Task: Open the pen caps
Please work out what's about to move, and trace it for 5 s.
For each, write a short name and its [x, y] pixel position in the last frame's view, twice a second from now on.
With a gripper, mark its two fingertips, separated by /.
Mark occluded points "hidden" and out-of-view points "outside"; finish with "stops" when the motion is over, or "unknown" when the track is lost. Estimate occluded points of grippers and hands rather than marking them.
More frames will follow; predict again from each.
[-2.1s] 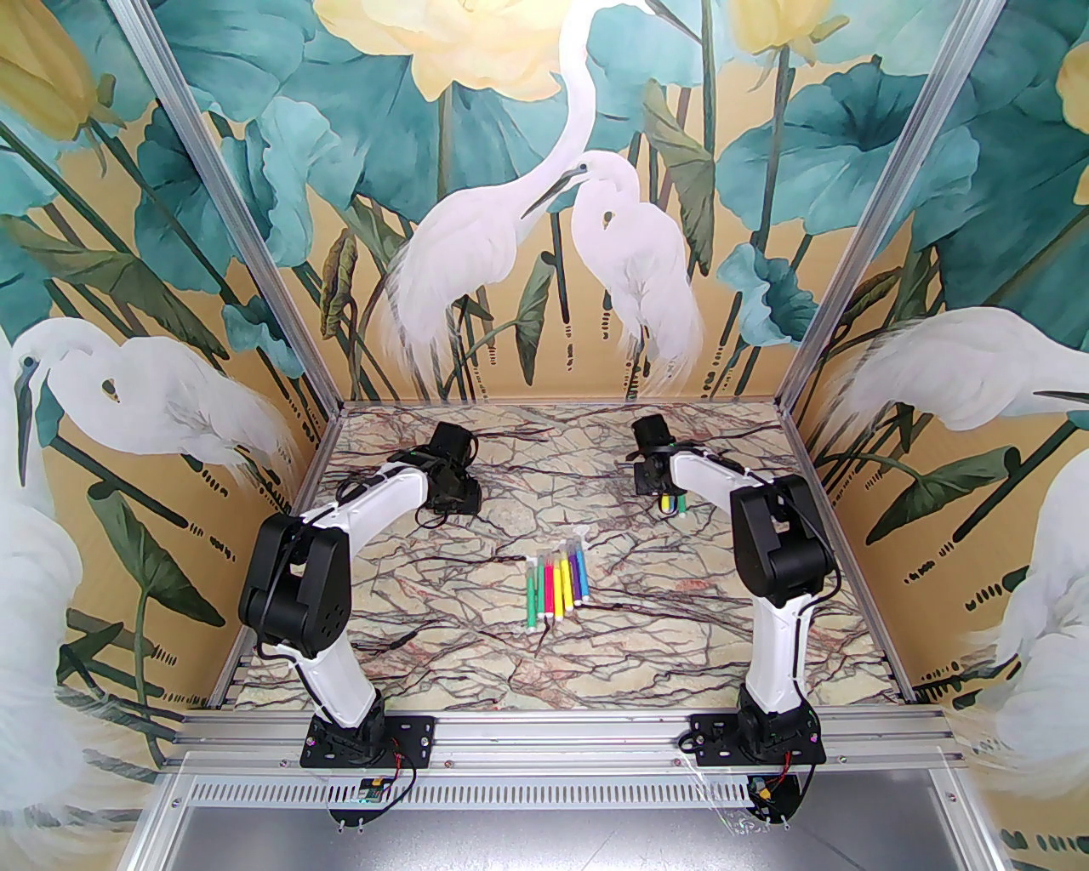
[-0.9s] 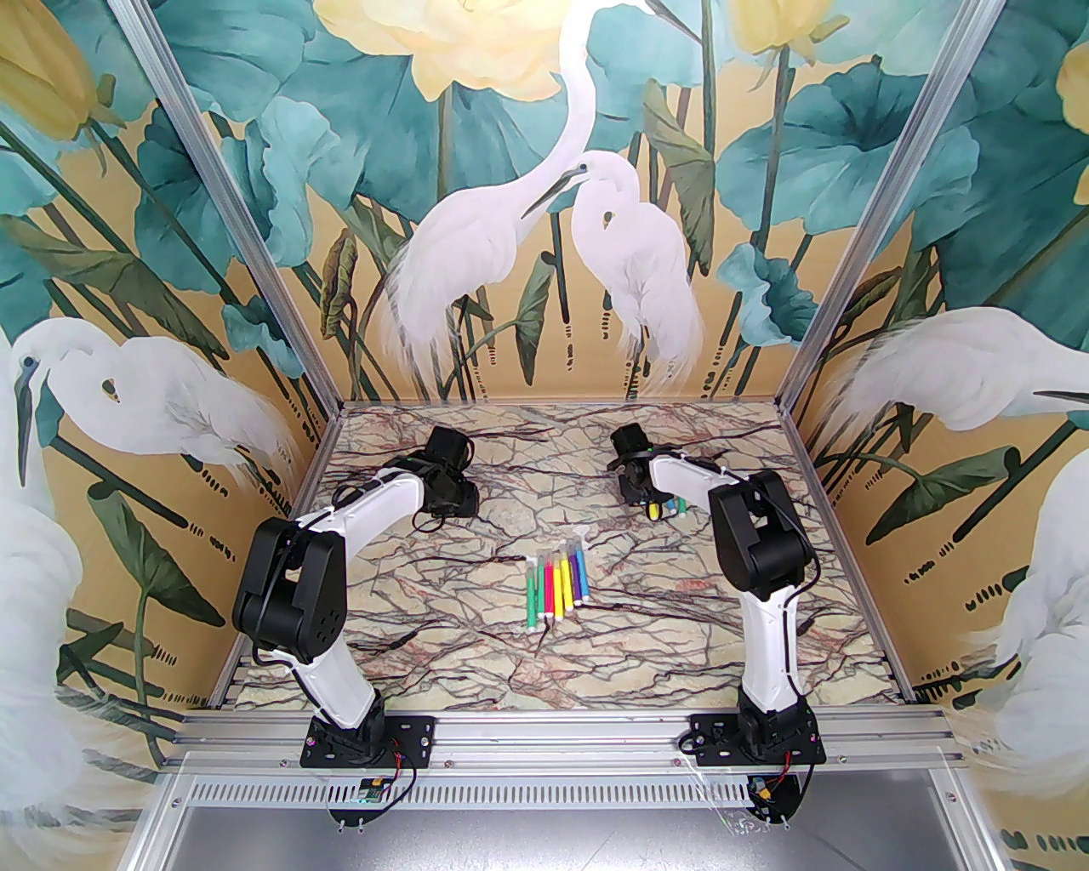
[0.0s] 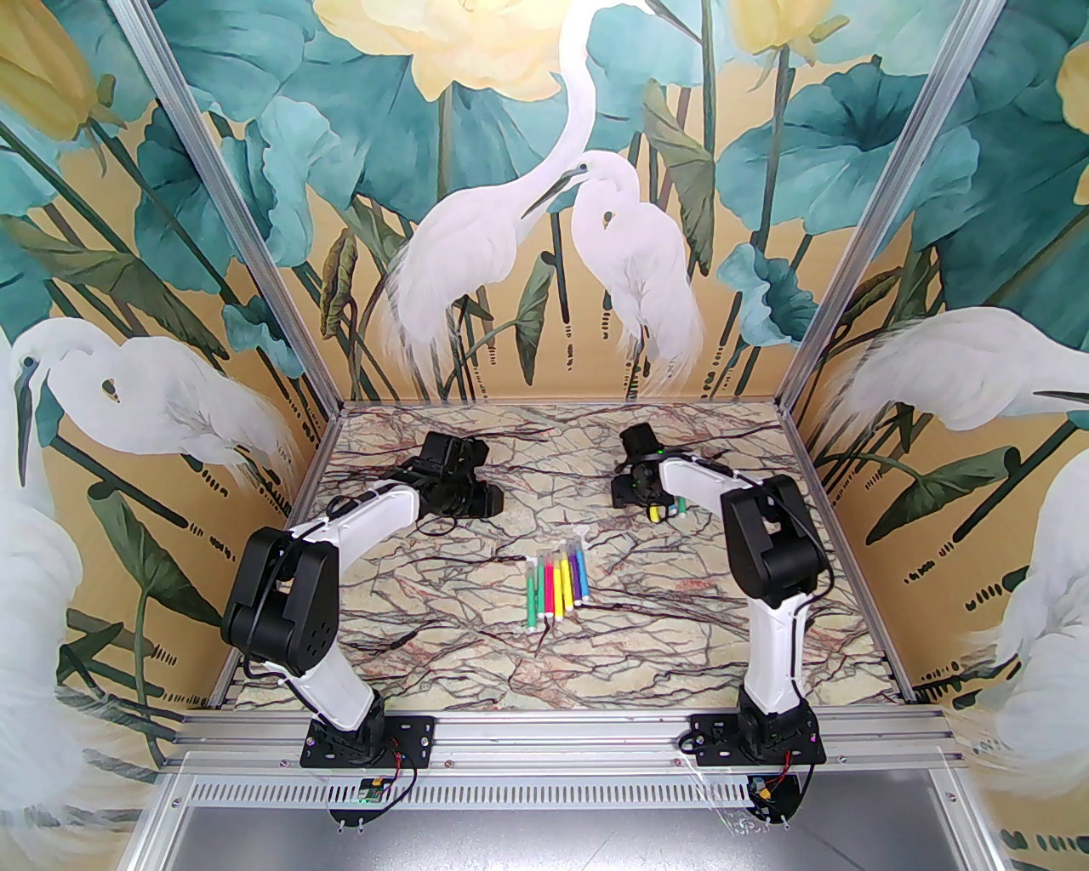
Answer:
blue marker: [582, 572] [582, 572] [582, 572] [582, 572] [582, 572] [586, 570] [592, 569] [598, 567] [598, 565] [594, 556] [587, 539]
left gripper: [499, 509]/[497, 492] [505, 507]/[504, 490] [502, 505]/[500, 488] [493, 514]/[492, 497] [485, 522]/[483, 505] [483, 524]/[482, 507] [483, 524]/[482, 507] [483, 524]/[482, 507] [486, 523]/[484, 506] [501, 522]/[499, 504] [532, 520]/[531, 502]
right gripper: [640, 498]/[653, 495] [638, 493]/[655, 492] [636, 495]/[655, 493] [609, 532]/[626, 530] [581, 569]/[598, 566] [580, 575]/[595, 571] [586, 573]/[599, 567] [593, 570]/[603, 564] [593, 569]/[603, 563] [590, 564]/[600, 559] [586, 553]/[595, 548]

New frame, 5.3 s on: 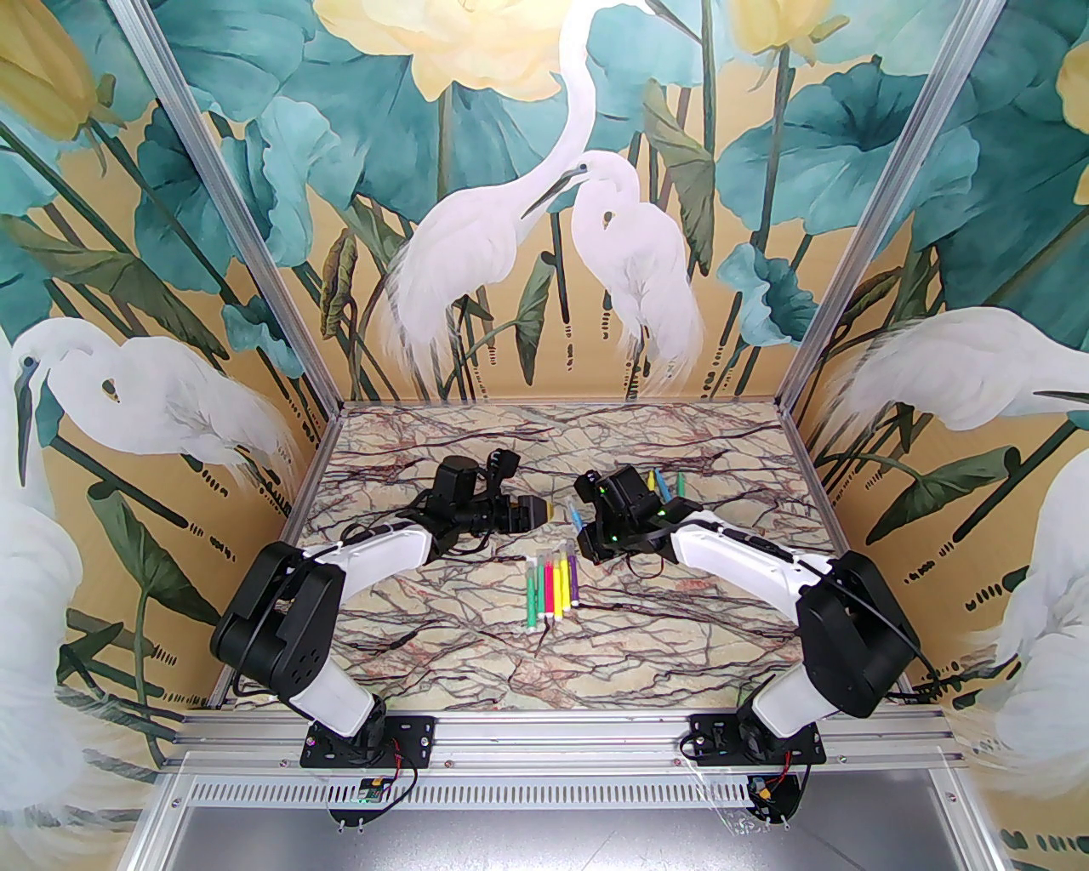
blue marker: [582, 529] [575, 527] [574, 527] [573, 527] [573, 526] [573, 522] [575, 529] [592, 539] [614, 530] [640, 499] [642, 498]
left gripper: [551, 519]/[550, 500] [561, 513]/[559, 494] [565, 510]/[563, 493] [568, 507]/[567, 493] [570, 502]/[568, 495] [570, 498]/[568, 492] [565, 498]/[563, 492] [531, 481]/[529, 475] [505, 481]/[504, 475] [494, 507]/[494, 500] [492, 513]/[493, 505]
right gripper: [584, 546]/[592, 541] [577, 544]/[585, 539] [576, 544]/[584, 539] [575, 544]/[584, 539] [572, 543]/[580, 539] [572, 539]/[582, 536] [575, 543]/[584, 536] [592, 552]/[601, 547] [612, 541]/[621, 537] [634, 504]/[644, 501] [636, 501]/[646, 498]

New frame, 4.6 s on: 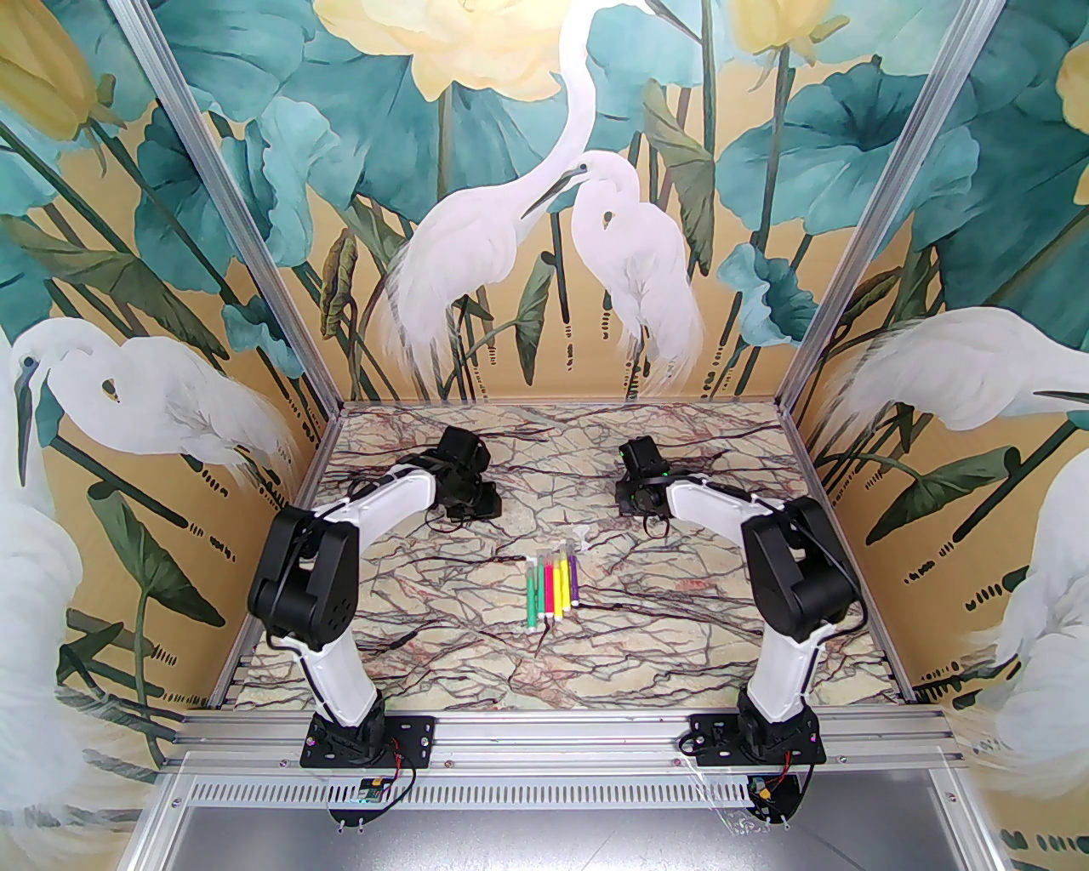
right gripper: [635, 502]/[645, 498] [636, 501]/[647, 498] [637, 501]/[649, 498] [637, 499]/[650, 497] [634, 492]/[650, 490] [608, 522]/[625, 519] [581, 559]/[598, 556] [571, 575]/[587, 571] [571, 576]/[585, 571] [575, 573]/[585, 568] [574, 561]/[584, 556]

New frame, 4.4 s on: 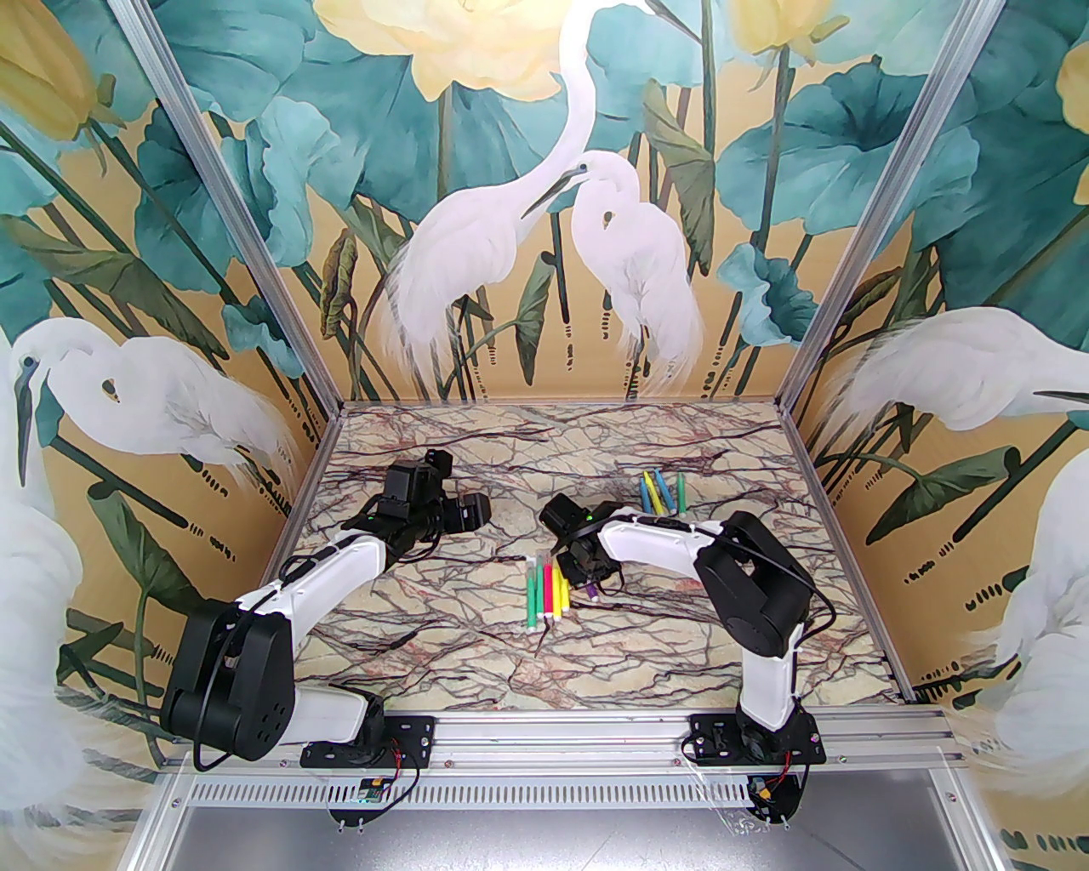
purple marker: [580, 573] [578, 557] [575, 541] [571, 531] [565, 531] [563, 532] [564, 530] [565, 526] [563, 529] [582, 560] [613, 514]
left gripper: [488, 517]/[487, 500] [511, 516]/[510, 498] [534, 515]/[532, 496] [553, 513]/[552, 494] [560, 512]/[558, 493] [559, 509]/[557, 495] [562, 504]/[560, 495] [563, 498]/[561, 492] [556, 498]/[555, 492] [519, 471]/[517, 464] [500, 497]/[499, 490]
right gripper: [575, 575]/[585, 570] [574, 563]/[584, 558] [574, 551]/[583, 546] [571, 544]/[579, 539] [565, 545]/[574, 540] [562, 546]/[571, 541] [561, 545]/[571, 541] [561, 544]/[572, 541] [563, 544]/[572, 539] [582, 573]/[590, 566] [609, 529]/[619, 526]

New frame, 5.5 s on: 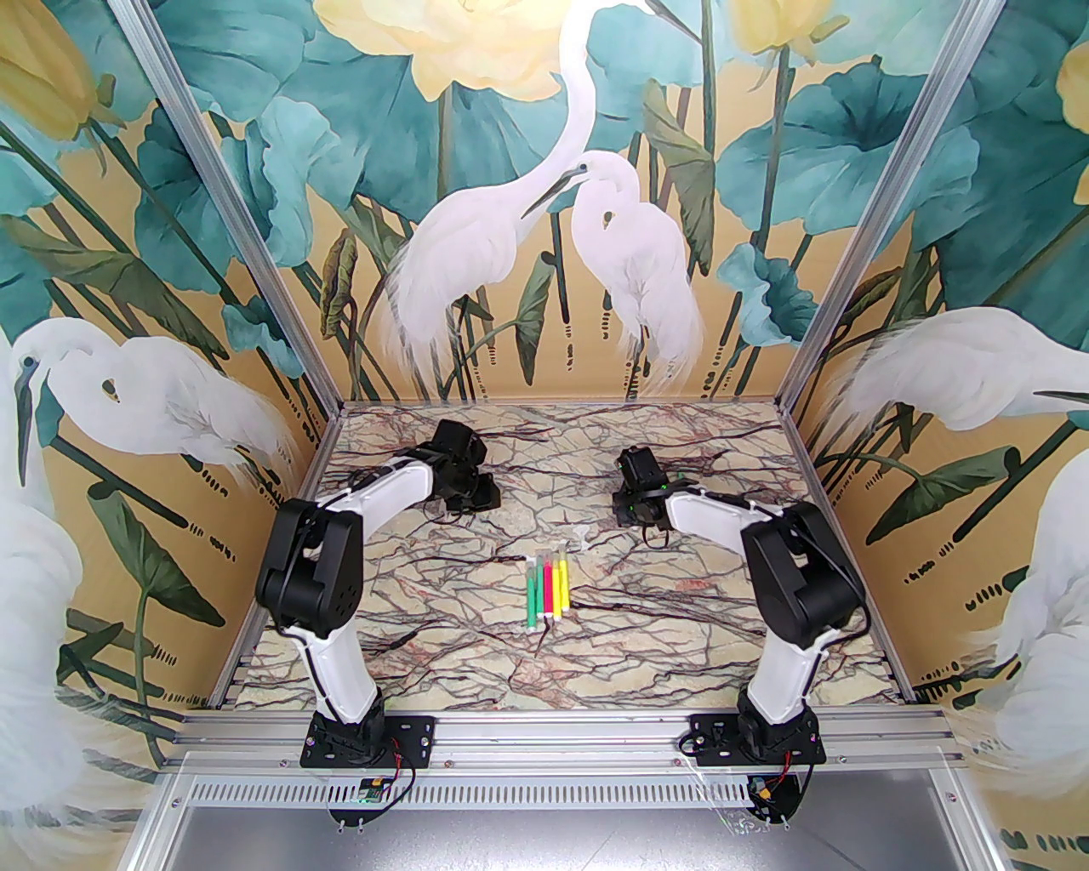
yellow marker: [563, 582] [563, 582] [563, 582] [563, 582] [563, 582] [563, 582] [563, 582] [563, 582] [569, 578] [580, 571] [590, 564]
left gripper: [493, 504]/[493, 497] [491, 508]/[492, 501] [489, 513]/[490, 506] [490, 516]/[491, 504] [497, 508]/[496, 491] [499, 513]/[497, 496] [497, 522]/[495, 505] [493, 526]/[491, 509] [495, 526]/[493, 509] [501, 526]/[499, 509] [507, 526]/[505, 509]
right gripper: [624, 510]/[635, 507] [626, 508]/[636, 505] [628, 506]/[638, 504] [627, 505]/[639, 504] [625, 504]/[641, 502] [606, 523]/[623, 520] [583, 553]/[600, 549] [564, 576]/[581, 572] [564, 579]/[580, 575] [574, 574]/[588, 570] [585, 569]/[596, 565]

